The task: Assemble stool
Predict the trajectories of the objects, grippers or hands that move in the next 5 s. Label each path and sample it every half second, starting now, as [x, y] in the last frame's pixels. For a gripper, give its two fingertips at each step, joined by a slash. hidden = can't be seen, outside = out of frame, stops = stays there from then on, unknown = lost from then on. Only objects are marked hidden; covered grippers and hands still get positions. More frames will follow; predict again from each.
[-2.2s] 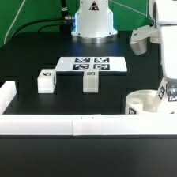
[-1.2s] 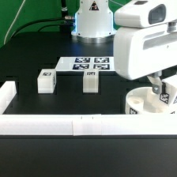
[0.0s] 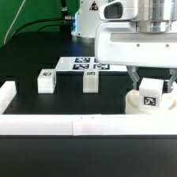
gripper: [143, 90]/[163, 92] [135, 82]/[174, 83] [118, 59]/[159, 57] [118, 59]/[159, 57] [88, 63]/[126, 61] [83, 66]/[120, 62] [71, 79]/[103, 77] [75, 76]/[106, 74] [73, 77]/[103, 74] [80, 81]/[108, 79] [77, 82]/[105, 81]

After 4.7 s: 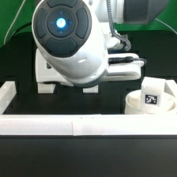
white stool leg with tags: [91, 80] [91, 80] [91, 80] [93, 78] [105, 64] [116, 49] [128, 47] [140, 52] [154, 57] [166, 62] [168, 67]
gripper: [80, 81]/[108, 79] [77, 83]/[104, 82] [84, 83]/[98, 82] [83, 82]/[98, 82] [88, 57]/[104, 56] [105, 43]/[123, 41] [114, 42]/[132, 40] [140, 38]/[158, 37] [151, 42]/[169, 41] [157, 48]/[175, 47] [169, 54]/outside

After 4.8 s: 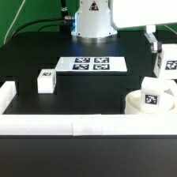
white stool leg with tags: [168, 64] [169, 71] [171, 76] [171, 77] [171, 79] [171, 81] stops
gripper: [162, 52]/outside [167, 59]/outside [167, 63]/outside [164, 65]/outside [166, 69]/outside [166, 71]/outside [165, 71]/outside [157, 71]/outside [161, 68]/outside [158, 73]/outside [157, 78]/outside

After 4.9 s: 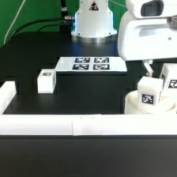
white stool leg with tags: [150, 95] [148, 95] [145, 94] [139, 93] [136, 92] [135, 92] stops
white stool leg with tags: [171, 82] [171, 83] [170, 85] [169, 86] stops
gripper: [157, 78]/outside [164, 77]/outside [163, 78]/outside [165, 77]/[175, 84] [166, 77]/[171, 84] [171, 77]/[170, 88] [170, 60]/outside [162, 61]/outside [162, 61]/outside [168, 66]/outside [167, 68]/outside

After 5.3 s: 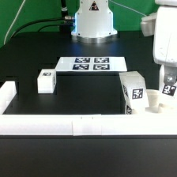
white stool leg with tags: [134, 91] [134, 91] [133, 88] [132, 84] [131, 84] [130, 85] [132, 86] [132, 87] [131, 88] stops
white stool leg with tags: [170, 87] [170, 87] [169, 88] [167, 90] [166, 90] [163, 89] [167, 89] [170, 90] [169, 92] stops
round white stool seat: [151, 106] [151, 106] [151, 105] [151, 102] [151, 102] [151, 103] [151, 104] stops
gripper: [172, 79]/outside [169, 84]/outside [168, 83]/outside [161, 87]/outside [157, 85]/outside [154, 83]/[169, 89] [173, 82]/outside [173, 81]/outside [171, 60]/outside [163, 64]/outside [160, 64]/outside

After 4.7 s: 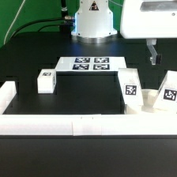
white stool leg with tags: [169, 92] [169, 92] [169, 92] [169, 92] [169, 92] [169, 92] [168, 93] [168, 94] [167, 95] [165, 93] [163, 92]
gripper: [161, 63]/outside [160, 65]/outside [168, 66]/outside [168, 78]/[172, 69] [168, 93]/[170, 82] [166, 90]/[172, 85] [162, 90]/[175, 87] [159, 90]/outside [157, 90]/[175, 92] [158, 89]/[172, 94] [165, 87]/[174, 94]

